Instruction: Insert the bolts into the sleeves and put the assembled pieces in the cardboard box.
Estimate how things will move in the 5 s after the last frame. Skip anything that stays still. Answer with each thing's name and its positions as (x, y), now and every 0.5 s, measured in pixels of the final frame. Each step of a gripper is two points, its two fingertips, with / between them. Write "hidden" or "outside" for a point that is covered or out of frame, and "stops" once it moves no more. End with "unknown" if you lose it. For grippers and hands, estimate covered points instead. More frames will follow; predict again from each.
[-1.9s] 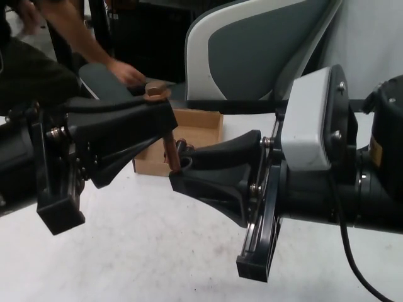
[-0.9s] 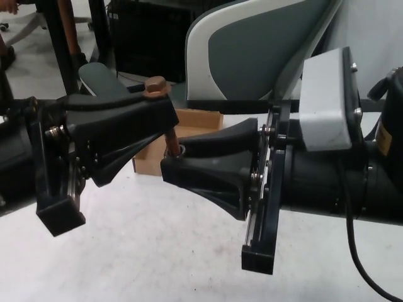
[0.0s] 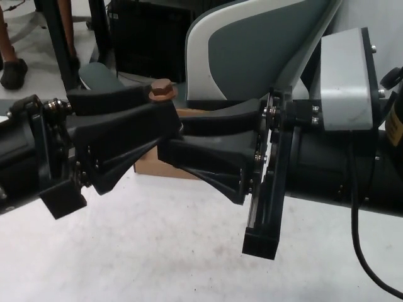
rusty hex bolt: (171, 125) (183, 121) (222, 50) (208, 95) (176, 111) (158, 129) (151, 145) (149, 146) (157, 154) stops
black sleeve: (176, 142) (181, 118) (222, 43) (207, 89) (175, 106) (157, 125) (150, 140) (148, 142) (158, 156) stops
bolt with black sleeve: hidden (169, 152) hidden (169, 152) (169, 152) (164, 150) (156, 147) (154, 146) (158, 148) stops
left gripper: (177, 115)/(152, 96) (181, 118)/(165, 101) (184, 145)/(174, 130) (151, 124)/(145, 113) (69, 172)/(59, 161) (39, 209)/(29, 199) (44, 233)/(34, 223) (45, 233)/(35, 224) (48, 236)/(38, 226) (48, 236)/(38, 226) (47, 228)/(37, 219)
right gripper: (160, 150)/(172, 127) (173, 120)/(182, 99) (205, 40)/(215, 23) (191, 87)/(202, 81) (165, 103)/(177, 101) (150, 124)/(163, 122) (144, 141)/(156, 140) (140, 137)/(155, 139) (155, 129)/(173, 137) (201, 95)/(220, 97) (231, 99)/(249, 101)

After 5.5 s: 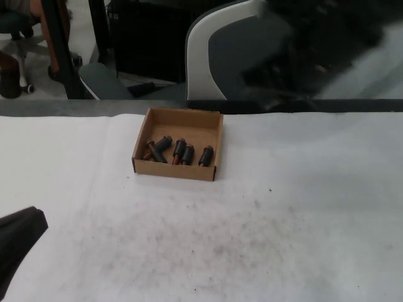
left gripper: (46, 221)/(35, 211) (45, 218)/(34, 208) (45, 218)/(34, 208) (45, 218)/(34, 208) (28, 244)/(18, 235) (14, 267)/(4, 260) (12, 280)/(3, 275) (11, 294)/(2, 290) stops

